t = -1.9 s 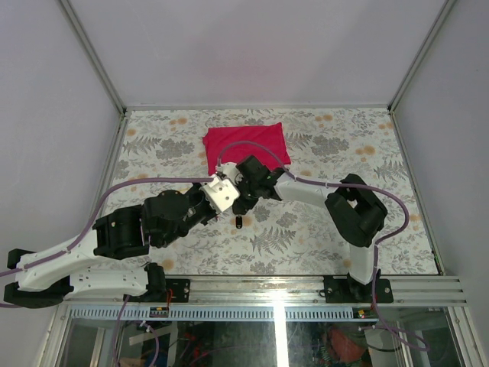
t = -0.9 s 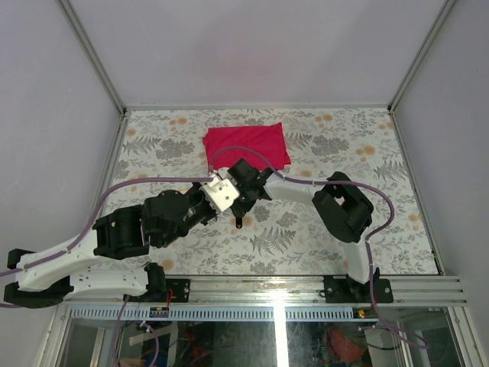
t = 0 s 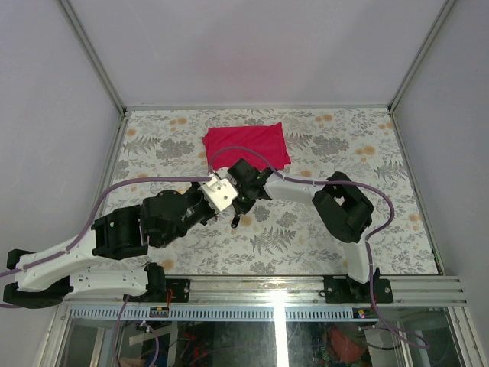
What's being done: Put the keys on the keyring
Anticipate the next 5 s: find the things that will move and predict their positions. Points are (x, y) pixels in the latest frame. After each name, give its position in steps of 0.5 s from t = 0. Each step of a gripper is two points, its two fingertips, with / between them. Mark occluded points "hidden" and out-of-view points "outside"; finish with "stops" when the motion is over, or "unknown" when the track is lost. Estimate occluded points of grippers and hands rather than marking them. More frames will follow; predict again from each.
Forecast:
key with black tag: (236, 220) (237, 218) hidden hidden (271, 187) (270, 197) (271, 201) (272, 202) (273, 201) (258, 254) (248, 284)
large metal keyring with keys: hidden hidden hidden hidden (241, 199) (252, 202) (258, 204) (260, 205) (261, 204) (261, 204) (255, 202)
robot's left gripper: (225, 187)/(225, 188) (224, 187)/(225, 188) (225, 186)/(225, 187) (233, 189)/(233, 190) (252, 196)/(253, 197) (263, 202)/(264, 203) (267, 205)/(267, 206) (269, 204)/(269, 205) (269, 204)/(269, 205) (268, 204)/(268, 205) (264, 201)/(264, 202)
robot's right gripper: (238, 212)/(238, 212) (243, 209)/(243, 209) (257, 198)/(257, 198) (267, 186)/(267, 186) (273, 176)/(273, 176) (272, 187)/(272, 187) (271, 192)/(271, 192) (270, 194)/(270, 194) (270, 194)/(270, 194) (274, 197)/(274, 197) (283, 184)/(286, 177)

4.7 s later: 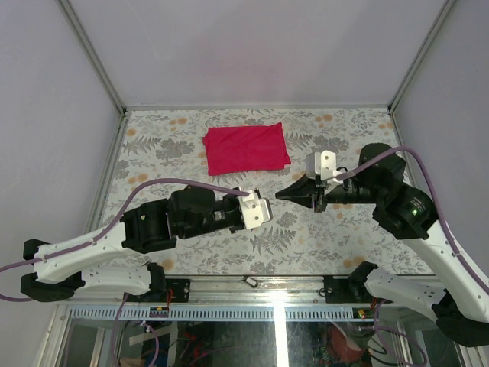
key with black tag: (250, 281) (246, 286) (245, 287) (245, 287) (245, 287) (245, 287) (244, 287) (249, 275) (258, 257) (267, 242) (271, 239)
large metal keyring with keys: (261, 204) (249, 200) (243, 201) (239, 204) (235, 207) stops
robot's left gripper: (268, 203)/(268, 204) (256, 197)/(257, 198) (251, 194)/(252, 194) (247, 195)/(247, 196) (246, 200)/(246, 201) stops
robot's right gripper: (276, 194)/(276, 194) (280, 201)/(286, 192) (254, 254)/(261, 246) (248, 274)/(258, 269) (242, 281)/(252, 276) (244, 284)/(251, 279) (249, 282)/(250, 281) (251, 273)/(251, 273) (268, 243)/(268, 243) (271, 235)/(278, 233) (270, 226)/(280, 221)

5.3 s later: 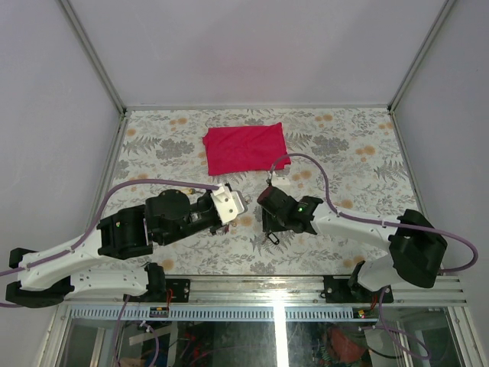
key with black tag: (271, 239) (271, 239) (271, 239) (271, 239) (273, 234) (274, 210) (275, 193) (265, 176) (263, 191) (265, 197) (267, 201)
large metal keyring with keys: (236, 209) (235, 209) (235, 209) (235, 209) (234, 209) (234, 208) (237, 207) (243, 207) (251, 205) (255, 206) (256, 207)
robot's left gripper: (246, 202)/(246, 203) (245, 202)/(245, 203) (244, 202)/(244, 203) (243, 203)/(244, 204) (243, 203)/(243, 204) (241, 202)/(242, 203) (247, 201)/(247, 202) (253, 203)/(253, 204) (260, 200)/(261, 201) (264, 201)/(265, 202) (265, 201)/(265, 202)
robot's right gripper: (265, 225)/(275, 224) (268, 230)/(275, 231) (269, 231)/(274, 231) (269, 229)/(272, 229) (271, 228)/(271, 228) (273, 209)/(273, 209) (277, 187)/(277, 187) (265, 158)/(265, 158) (260, 182)/(260, 182) (262, 189)/(262, 189) (264, 194)/(264, 194)

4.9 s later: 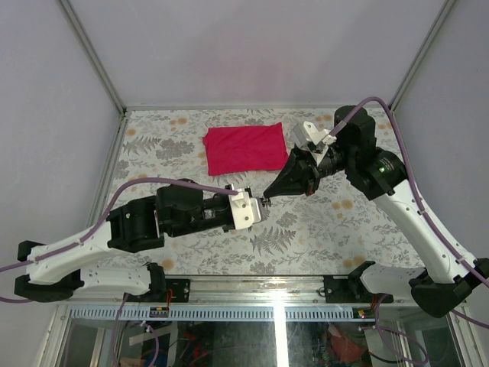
key with black tag: (267, 201) (268, 203) (270, 205) (267, 205) (270, 207) (276, 209) (275, 206) (272, 203) hidden hidden (251, 196)
large metal keyring with keys: (255, 206) (257, 207) (258, 207) (258, 207) (258, 208) (260, 209) (260, 206) (259, 202) (249, 195) (242, 194) (240, 195)
robot's left gripper: (265, 201)/(265, 202) (266, 202)/(266, 203) (266, 202)/(267, 203) (267, 204)/(267, 205) (270, 203)/(270, 204) (272, 203)/(272, 204) (269, 199)/(270, 200) (265, 195)/(266, 196) (261, 191)/(261, 192) (248, 189)/(248, 190) (247, 188)/(247, 189)
robot's right gripper: (264, 194)/(264, 194) (265, 197)/(265, 197) (266, 199)/(266, 199) (266, 201)/(266, 201) (273, 204)/(273, 204) (277, 204)/(277, 204) (283, 209)/(276, 201) (294, 205)/(282, 187) (293, 188)/(283, 171) (289, 124)/(296, 109) (270, 186)/(274, 169)

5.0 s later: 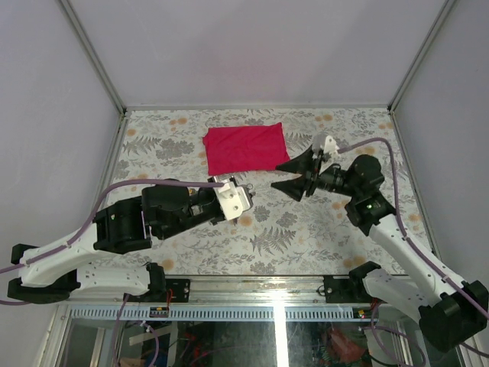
large metal keyring with keys: (240, 196) (242, 183) (245, 177) (247, 177) (248, 177) (249, 176) (249, 177) (252, 178) (253, 178) (256, 179) (252, 186)
robot's left gripper: (247, 188)/(247, 189) (248, 170)/(248, 171) (254, 158)/(255, 159) (254, 156)/(254, 156) (256, 156)/(256, 156) (256, 155)/(259, 157) (252, 151)/(266, 161) (225, 151)/(242, 162) (249, 169)/(262, 178) (257, 174)/(258, 175) (245, 174)/(245, 174)
robot's right gripper: (271, 183)/(276, 167) (253, 206)/(256, 190) (239, 210)/(245, 192) (232, 195)/(240, 181) (233, 189)/(241, 176) (232, 182)/(232, 182) (232, 185)/(232, 185) (239, 182)/(239, 182) (238, 183)/(238, 183) (240, 185)/(240, 185) (260, 202)/(267, 185)

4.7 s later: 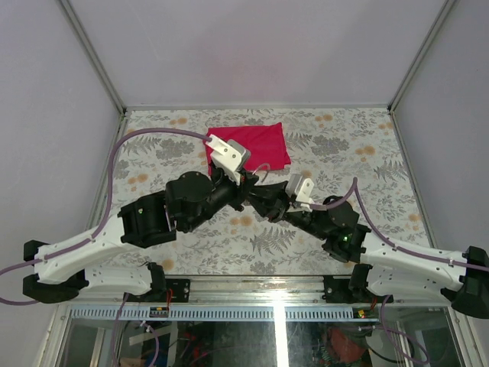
key with black tag: hidden hidden hidden (258, 227) (263, 222) (275, 220) (276, 209) (279, 209) (279, 211) stops
large metal keyring with keys: (257, 180) (248, 191) (256, 219) (257, 221) (262, 214) (272, 209) (273, 200) stops
robot's left gripper: (256, 174)/(257, 175) (250, 188)/(250, 188) (258, 217)/(258, 218) (257, 221)/(257, 222) (239, 199)/(244, 215) (238, 194)/(244, 209) (244, 198)/(250, 214) (252, 197)/(256, 213) (256, 197)/(260, 211) (253, 196)/(257, 211) (252, 193)/(256, 208)
robot's right gripper: (240, 191)/(243, 185) (278, 202)/(286, 181) (266, 224)/(267, 202) (262, 217)/(262, 217) (270, 207)/(270, 207) (289, 203)/(289, 203) (291, 195)/(291, 195) stops

